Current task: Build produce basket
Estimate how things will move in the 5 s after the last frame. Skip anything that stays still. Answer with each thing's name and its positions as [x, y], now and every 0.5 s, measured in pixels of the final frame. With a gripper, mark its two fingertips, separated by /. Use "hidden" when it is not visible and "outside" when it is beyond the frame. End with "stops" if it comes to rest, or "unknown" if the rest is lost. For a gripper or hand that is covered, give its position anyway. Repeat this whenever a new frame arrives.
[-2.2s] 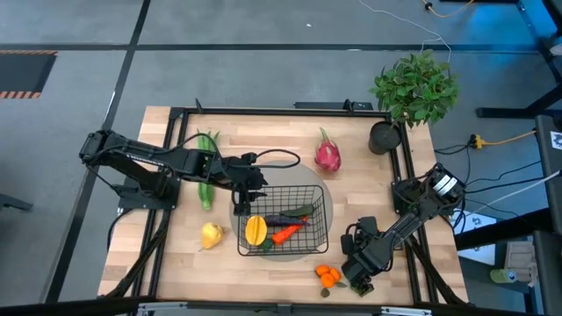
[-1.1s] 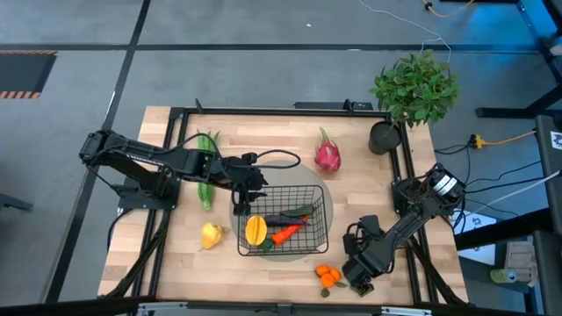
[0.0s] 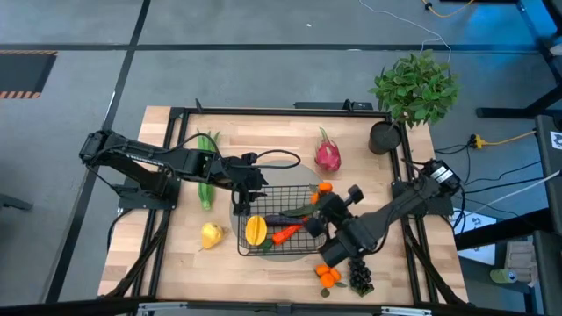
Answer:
leafy tangerine cluster: [321, 194] [304, 202] [292, 212] stops
leafy tangerine cluster: [328, 277] [328, 277] [328, 277] [328, 277] [328, 277] [328, 274] [328, 269] [335, 252] stops
robot's right gripper: [320, 194]/[320, 194] [301, 205]/[302, 203] [312, 218]/[316, 210] [335, 223]/[341, 217] [338, 244]/[345, 239] [325, 279]/[331, 275] [330, 278]/[335, 274] [344, 274]/[350, 270] [341, 275]/[347, 272] [336, 271]/[342, 268] [333, 268]/[339, 266]

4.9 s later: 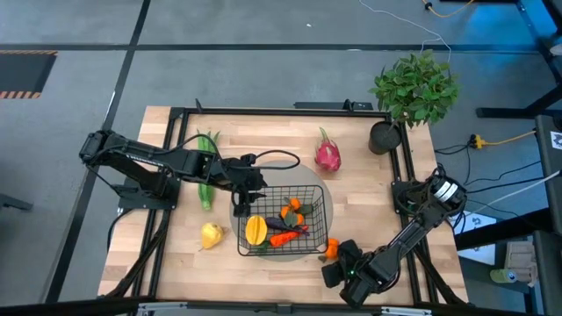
leafy tangerine cluster: [335, 250] [335, 249] [335, 247] [337, 248] [331, 239] [320, 222] [308, 210] [294, 206] [280, 202] [276, 206] [271, 209]
robot's left gripper: [268, 186]/[268, 195] [268, 186]/[268, 195] [268, 186]/[268, 195] [269, 189]/[268, 197] [269, 187]/[268, 196] [267, 191]/[266, 200] [261, 190]/[260, 199] [252, 190]/[250, 199] [252, 191]/[251, 200] [256, 167]/[258, 176] [256, 166]/[258, 176]
robot's right gripper: [333, 269]/[339, 267] [332, 265]/[339, 264] [335, 263]/[340, 262] [340, 263]/[340, 263] [358, 258]/[358, 258] [340, 228]/[340, 228] [303, 218]/[303, 218] [292, 211]/[293, 210] [288, 202]/[288, 202] [283, 204]/[284, 203] [278, 207]/[279, 206]

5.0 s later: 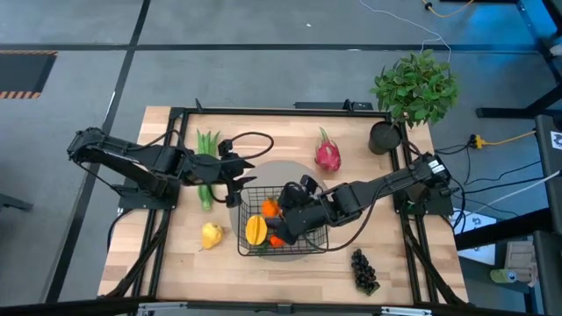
dark grape bunch: [364, 273] [364, 273] hidden hidden hidden hidden [363, 269] [348, 262] [325, 252] [306, 222] [295, 221]
robot's left gripper: [256, 166]/[258, 176] [256, 166]/[258, 176] [256, 166]/[258, 176] [243, 193]/[243, 202] [232, 190]/[232, 200] stops
robot's right gripper: [278, 207]/[279, 206] [280, 226]/[287, 212] [322, 229]/[330, 218] [342, 254]/[352, 243] [355, 270]/[366, 264] [363, 273]/[375, 269] [362, 270]/[371, 268] [346, 266]/[348, 265] [322, 247]/[322, 245] [304, 218]/[305, 216] [295, 212]/[301, 201]

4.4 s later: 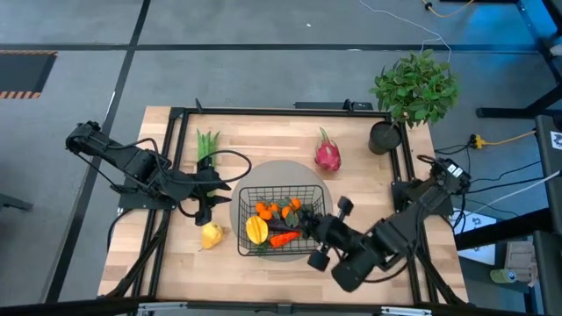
dark grape bunch: [308, 222] [297, 221] [286, 221] [275, 220] stops
pink dragon fruit: [328, 154] [328, 154] [328, 154] [328, 154] hidden hidden [328, 157] [328, 157] [323, 164] [312, 180] [300, 195]
robot's right gripper: [306, 222]/[307, 220] [297, 213]/[301, 204] [295, 220]/[302, 206] [296, 207]/[305, 194] [313, 169]/[325, 161] [324, 156]/[336, 150] [323, 155]/[334, 150] [321, 157]/[329, 153] [323, 158]/[324, 157] [309, 153]/[309, 153] [300, 191]/[301, 191]

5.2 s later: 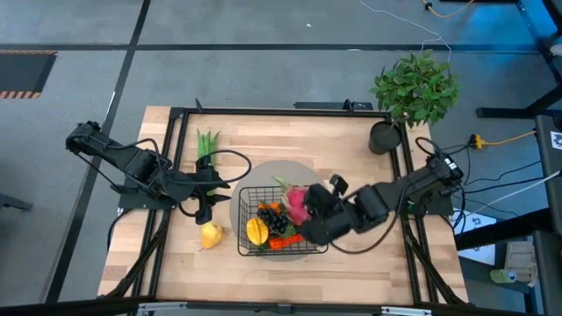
pink dragon fruit: [296, 202] [302, 214] [306, 225] stops
robot's left gripper: [232, 188]/[232, 197] [232, 188]/[232, 198] [232, 188]/[232, 197] [227, 209]/[226, 217] [223, 220]/[222, 229] stops
robot's right gripper: [305, 203]/[305, 202] [307, 209]/[309, 205] [305, 211]/[310, 204] [316, 199]/[321, 193] [331, 181]/[336, 174] [359, 165]/[365, 161] [343, 178]/[346, 175] [341, 185]/[341, 183] [349, 189]/[349, 189] stops

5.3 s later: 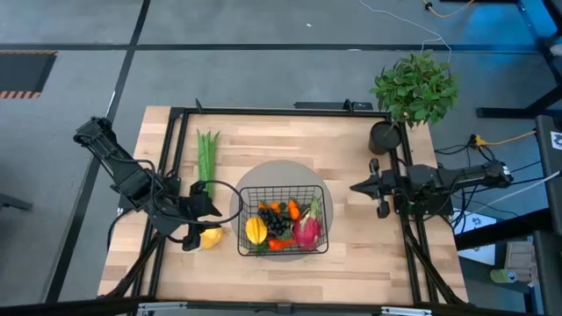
robot's left gripper: [223, 217]/[222, 227] [223, 217]/[222, 227] [224, 215]/[223, 224] [225, 213]/[224, 223] [225, 213]/[224, 223] [225, 213]/[224, 223] [227, 211]/[226, 221] [205, 203]/[207, 211] [195, 240]/[197, 247] [199, 249]/[200, 257] [202, 245]/[204, 253]

